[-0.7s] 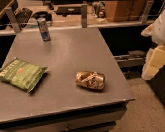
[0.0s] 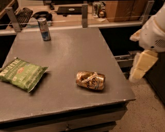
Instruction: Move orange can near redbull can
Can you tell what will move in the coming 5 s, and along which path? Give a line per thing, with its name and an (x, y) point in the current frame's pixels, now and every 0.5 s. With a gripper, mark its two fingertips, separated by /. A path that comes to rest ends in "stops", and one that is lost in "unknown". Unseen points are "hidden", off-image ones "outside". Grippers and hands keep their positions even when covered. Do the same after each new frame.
dented orange can: (90, 80) (90, 80) (90, 80) (90, 79) (89, 76) (90, 65) (91, 55) (82, 53) (72, 48) (65, 44) (58, 42)
robot gripper with yellow fingers: (132, 80)/(131, 38) (111, 88)/(111, 49) (89, 96)/(92, 60) (86, 95)/(89, 69) (86, 87)/(88, 71) (87, 75)/(89, 59) (88, 65)/(90, 48) (80, 64)/(82, 47) (70, 58)/(72, 43) (62, 54)/(65, 39) (55, 51)/(58, 36)

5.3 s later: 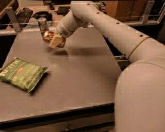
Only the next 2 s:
robot gripper with yellow fingers: (52, 47)/(55, 35) (51, 46)/(54, 34) (51, 46)/(54, 34) (51, 46)/(54, 33) (49, 47)/(54, 30)

